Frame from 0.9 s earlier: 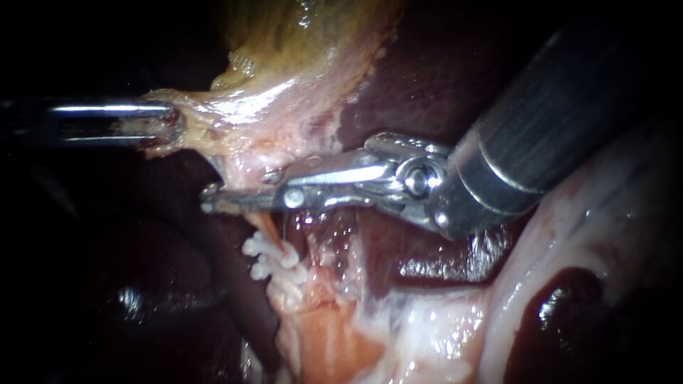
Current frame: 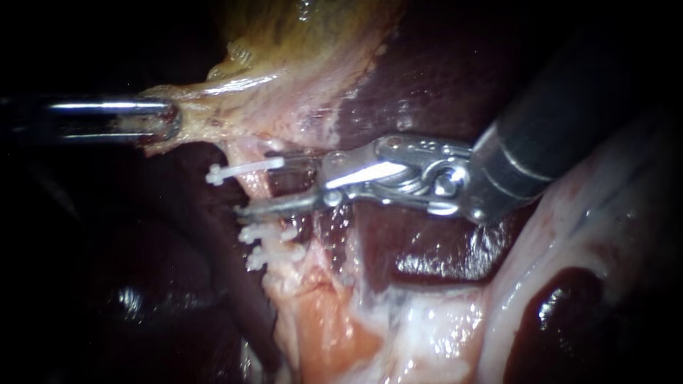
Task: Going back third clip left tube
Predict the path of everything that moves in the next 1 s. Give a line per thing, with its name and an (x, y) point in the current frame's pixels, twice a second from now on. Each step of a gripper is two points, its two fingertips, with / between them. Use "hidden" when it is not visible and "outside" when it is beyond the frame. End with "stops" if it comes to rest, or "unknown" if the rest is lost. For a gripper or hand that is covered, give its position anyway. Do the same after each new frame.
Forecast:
right gripper: (237, 162)/(237, 213) (371, 182)/(371, 249) (399, 178)/(402, 246)

